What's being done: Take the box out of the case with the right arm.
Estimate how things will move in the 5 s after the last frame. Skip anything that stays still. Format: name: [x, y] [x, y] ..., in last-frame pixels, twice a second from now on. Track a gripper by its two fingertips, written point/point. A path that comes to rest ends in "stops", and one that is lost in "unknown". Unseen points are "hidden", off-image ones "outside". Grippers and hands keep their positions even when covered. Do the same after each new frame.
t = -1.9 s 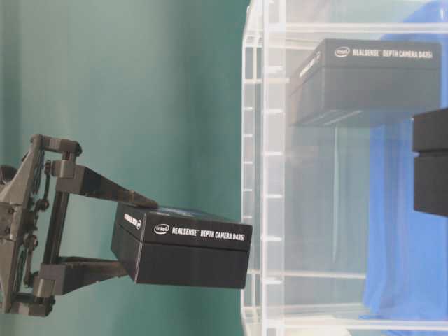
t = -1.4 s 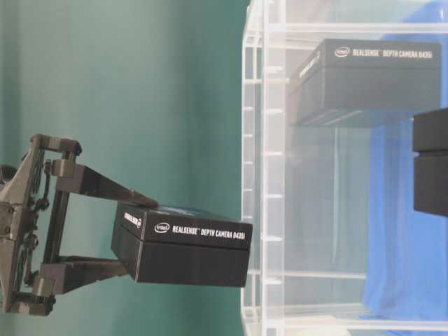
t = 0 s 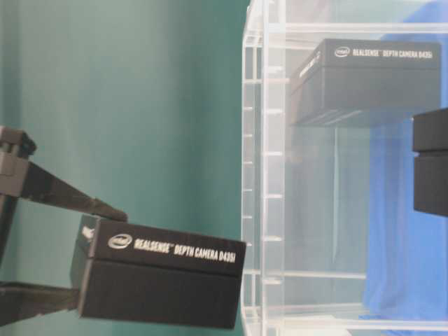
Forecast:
black RealSense camera box: [160, 272] [185, 281] [210, 290] [255, 301] hidden hidden hidden hidden [428, 320] stops
robot's right gripper: [96, 293]/[114, 218] [60, 328]/[87, 228] [58, 329]/[85, 227] outside/[160, 247] outside/[365, 311] outside outside outside outside/[355, 265] outside/[270, 216] [199, 254]/[196, 98]

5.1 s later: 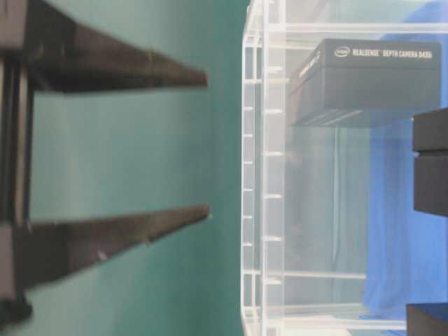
robot's right gripper: [191, 227]/[187, 72] outside outside outside outside outside outside [208, 5]/outside [204, 119]/[213, 48] [209, 135]/[216, 62] [209, 134]/[216, 61]

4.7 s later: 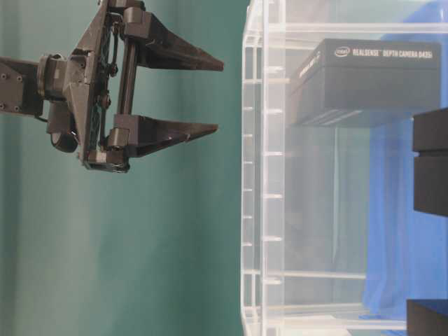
black RealSense camera box: [366, 83] [366, 83] [366, 83] [366, 83] [366, 84] [366, 84] [366, 83] [366, 83] [350, 84] [260, 81] [191, 74]
robot's right gripper: [209, 134]/[216, 61] [211, 133]/[217, 60] [212, 133]/[218, 60] [219, 129]/[224, 56] [268, 123]/[273, 51] [308, 134]/[316, 62] [314, 135]/[321, 64] [314, 128]/[320, 71] [305, 126]/[310, 68] [203, 117]/[209, 59] [131, 114]/[139, 55]

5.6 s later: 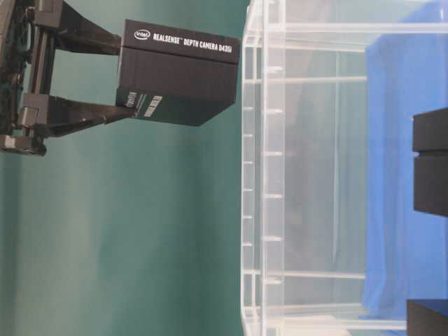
black RealSense camera box: [176, 73] [176, 73] [176, 73] [171, 59] [150, 41] [128, 24] [175, 15] [318, 17] [409, 24] [432, 28] [435, 29]
robot's right gripper: [127, 111]/[134, 52] [127, 110]/[134, 52] [127, 110]/[134, 52] [116, 100]/[122, 34] [79, 69]/outside [30, 5]/outside [72, 10]/outside [263, 25]/outside [436, 18]/outside outside outside

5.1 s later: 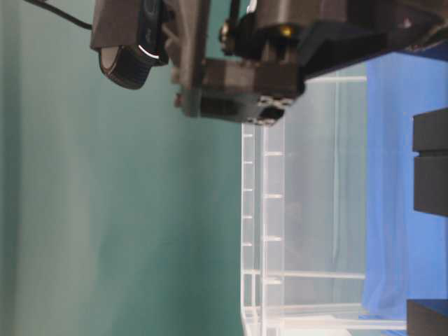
robot's right gripper: outside outside [292, 19]/outside [168, 18]/outside outside outside outside outside outside stops

